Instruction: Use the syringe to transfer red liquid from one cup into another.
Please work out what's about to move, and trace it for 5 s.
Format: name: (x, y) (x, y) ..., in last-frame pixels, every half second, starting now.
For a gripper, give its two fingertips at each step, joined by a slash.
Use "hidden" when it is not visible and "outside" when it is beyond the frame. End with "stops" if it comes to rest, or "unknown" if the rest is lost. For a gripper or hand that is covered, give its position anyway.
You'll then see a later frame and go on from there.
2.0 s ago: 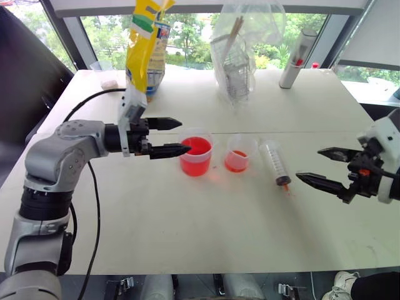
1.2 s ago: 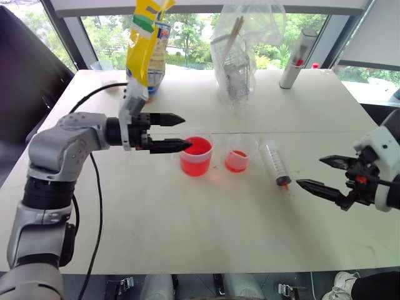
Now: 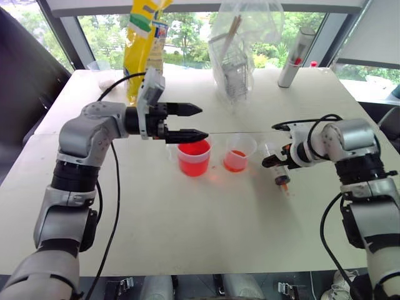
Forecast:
clear plastic syringe: (276, 163) (280, 161) (289, 106) (234, 53) (206, 93) (197, 110) (196, 112) (195, 113) (197, 111) (198, 108) (198, 107)
left gripper: (203, 111)/(209, 135) (201, 111)/(207, 136) (204, 98)/(211, 122) (198, 80)/(204, 104) (188, 68)/(197, 93) (197, 71)/(205, 91) (208, 81)/(211, 89) (207, 80)/(210, 88) (209, 76)/(212, 83) (209, 71)/(212, 78) (209, 69)/(212, 75)
right gripper: (262, 164)/(281, 154) (264, 157)/(276, 151) (272, 102)/(292, 91) (213, 49)/(243, 37) (190, 90)/(214, 84) (182, 108)/(204, 102) (181, 112)/(202, 104) (180, 111)/(202, 104) (183, 110)/(204, 102) stops

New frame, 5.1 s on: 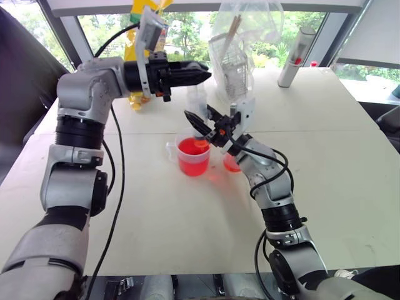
clear plastic syringe: (198, 107) (188, 112) (191, 107) (225, 53) (254, 80) (256, 97) (252, 101) (251, 103) (249, 105) (249, 106) (247, 109)
left gripper: (209, 68)/(212, 74) (199, 52)/(208, 70) (186, 54)/(198, 76) (177, 40)/(191, 59) (220, 34)/(233, 54) (252, 36)/(262, 50) (271, 52)/(274, 56) (269, 56)/(272, 60) (267, 60)/(269, 64) (266, 63)/(268, 67) (263, 71)/(265, 75)
right gripper: (184, 111)/(206, 104) (176, 121)/(197, 113) (177, 114)/(199, 106) (208, 62)/(236, 55) (237, 82)/(265, 79) (238, 102)/(263, 99) (236, 106)/(260, 104) (234, 108)/(259, 105) (233, 110)/(257, 106) stops

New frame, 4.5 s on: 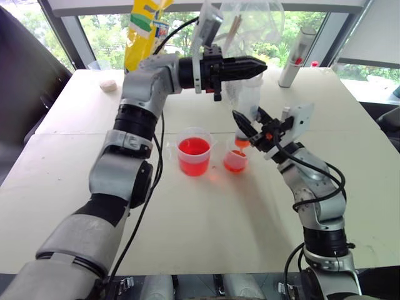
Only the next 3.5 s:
clear plastic syringe: (249, 106) (247, 109) (248, 109) (255, 100) (254, 104) (267, 125) (279, 146) (283, 158)
left gripper: (266, 63)/(268, 67) (263, 71)/(265, 75) (259, 74)/(263, 81) (237, 61)/(249, 78) (176, 61)/(188, 79) (187, 90)/(195, 112) (198, 119)/(203, 146) (206, 137)/(208, 167)
right gripper: (232, 110)/(257, 106) (230, 111)/(255, 107) (231, 109)/(257, 105) (238, 97)/(265, 95) (238, 101)/(263, 96) (250, 121)/(272, 116) (263, 141)/(280, 135) (269, 152)/(292, 142)

